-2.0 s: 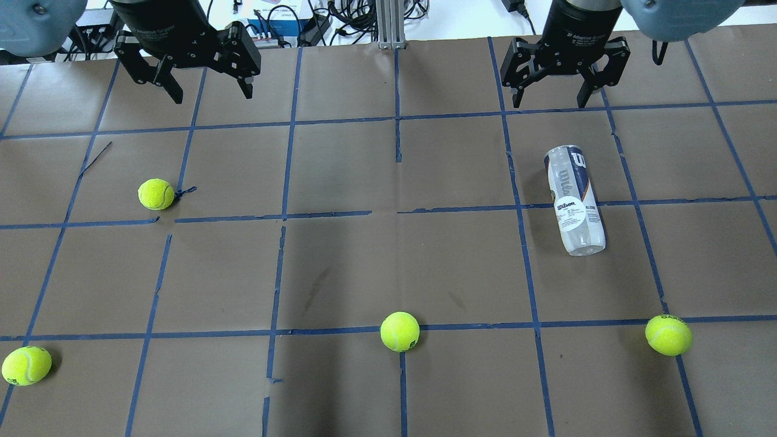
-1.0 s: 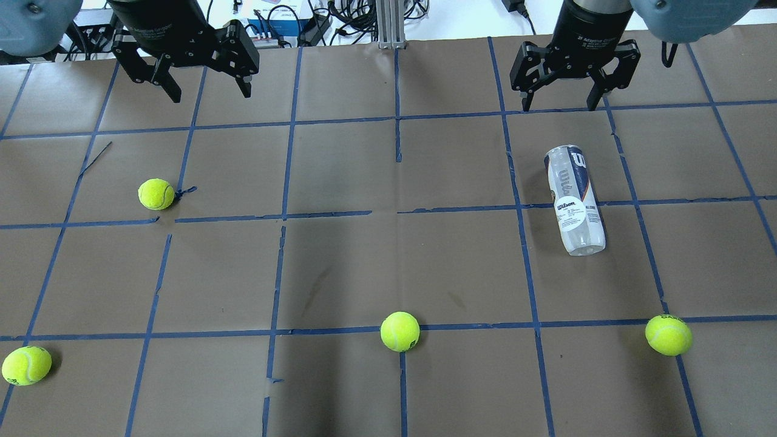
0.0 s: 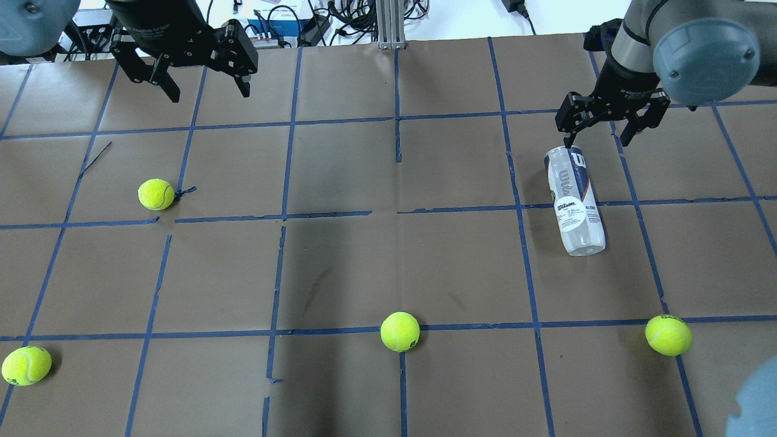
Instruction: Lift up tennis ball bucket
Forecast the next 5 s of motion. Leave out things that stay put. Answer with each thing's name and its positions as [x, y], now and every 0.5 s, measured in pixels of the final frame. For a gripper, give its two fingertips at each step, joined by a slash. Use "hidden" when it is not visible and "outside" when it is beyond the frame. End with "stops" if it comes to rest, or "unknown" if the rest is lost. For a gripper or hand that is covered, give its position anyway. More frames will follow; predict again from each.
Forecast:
white and navy tennis ball can: [574, 200] [574, 200] [573, 200] [572, 198] [565, 179] [501, 115] [445, 111] [403, 124] [403, 138] [404, 147] [404, 147]
robot's left gripper: [181, 97]/[245, 93] [181, 97]/[246, 92] [182, 97]/[246, 93] [182, 98]/[246, 93] [181, 97]/[245, 93] [181, 97]/[245, 93] [182, 98]/[246, 94] [183, 99]/[247, 95] [191, 103]/[254, 97] [210, 112]/[266, 101] [232, 121]/[277, 100]
robot's right gripper: [564, 152]/[614, 151] [556, 177]/[601, 175] [549, 193]/[592, 191] [552, 196]/[587, 195] [554, 162]/[581, 158] [494, 121]/[513, 102] [423, 121]/[426, 94] [400, 138]/[397, 112] [403, 156]/[400, 128] [405, 162]/[401, 125] [414, 124]/[416, 82]

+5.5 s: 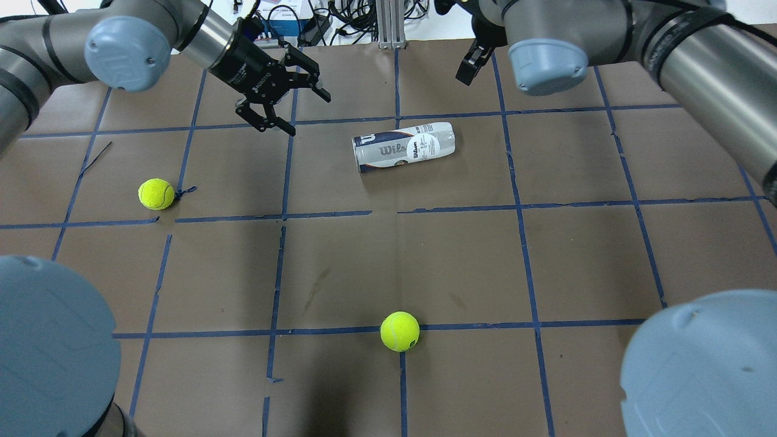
white and navy tennis ball can: [404, 147] [404, 147] [404, 147] [402, 147] [392, 139] [376, 127] [354, 120] [333, 114] [321, 108] stops
robot's left gripper: [294, 130]/[327, 100] [334, 137]/[363, 111] [348, 152]/[376, 129] [359, 157]/[381, 140] [375, 135]/[378, 133] [366, 104]/[367, 103] [348, 92]/[350, 91] [328, 100]/[330, 100] [326, 105]/[343, 106] [308, 84]/[355, 88] [289, 65]/[341, 67]
robot's right gripper: [469, 76]/[495, 37] [514, 80]/[561, 59] [531, 90]/[589, 84] [531, 88]/[590, 85] [529, 88]/[587, 86] [521, 88]/[579, 88] [512, 98]/[570, 98] stops

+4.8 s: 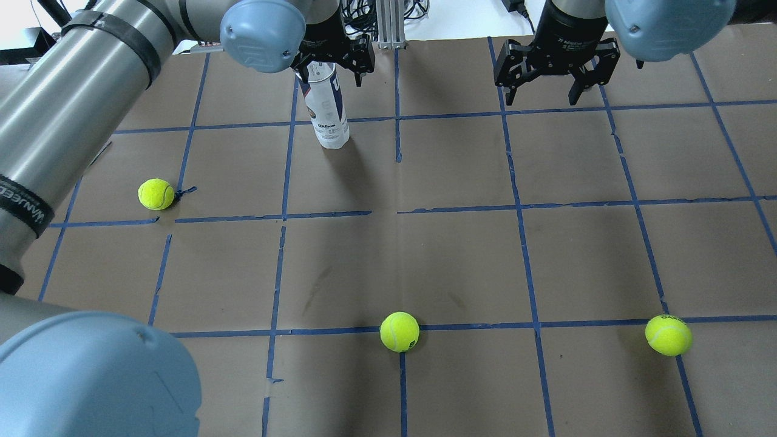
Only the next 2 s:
robot's left gripper: [305, 73]/[354, 76] [258, 69]/[315, 69] [208, 114]/[269, 110] [186, 136]/[248, 129] [185, 135]/[247, 128]

